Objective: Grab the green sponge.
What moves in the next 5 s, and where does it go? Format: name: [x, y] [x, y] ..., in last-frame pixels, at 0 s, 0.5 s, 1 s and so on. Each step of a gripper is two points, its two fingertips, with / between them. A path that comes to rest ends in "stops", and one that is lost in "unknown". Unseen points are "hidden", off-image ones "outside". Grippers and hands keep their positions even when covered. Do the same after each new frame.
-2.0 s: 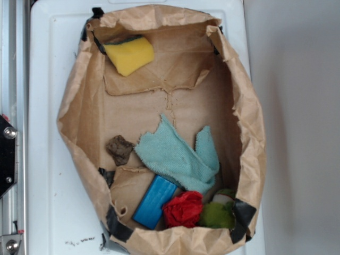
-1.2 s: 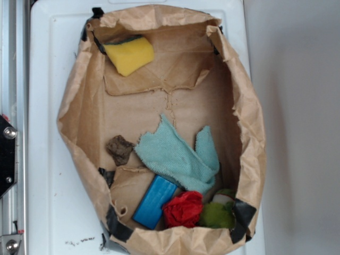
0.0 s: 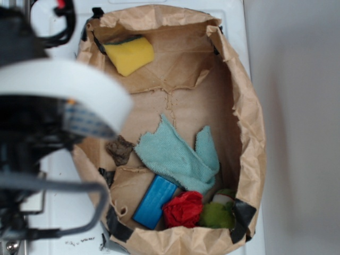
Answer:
robot's right gripper: [57, 88]/[54, 169] [111, 66]/[107, 138] [148, 54]/[147, 119] [151, 33]/[165, 94] [140, 29]/[165, 86] [140, 30]/[166, 87] [153, 67]/[174, 119] [157, 85]/[175, 134] [163, 77]/[181, 123] [165, 62]/[182, 108] [167, 51]/[182, 99]

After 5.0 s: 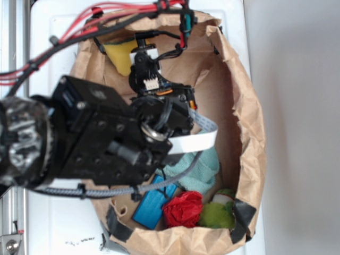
robot's right gripper: [167, 51]/[182, 99] [155, 45]/[171, 92] [141, 45]/[160, 93] [131, 62]/[149, 110] [126, 64]/[143, 113] [138, 44]/[156, 92] [134, 34]/[151, 82] [140, 23]/[159, 71] [145, 17]/[165, 64] [141, 26]/[158, 71] [140, 30]/[156, 74]

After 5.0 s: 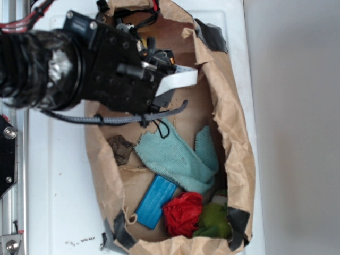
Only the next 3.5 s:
robot's right gripper: [140, 30]/[156, 74] [141, 41]/[151, 69] [144, 48]/[149, 63] [144, 50]/[148, 62] [141, 54]/[145, 66] [132, 62]/[136, 76] [139, 68]/[143, 83] [147, 96]/[151, 113]

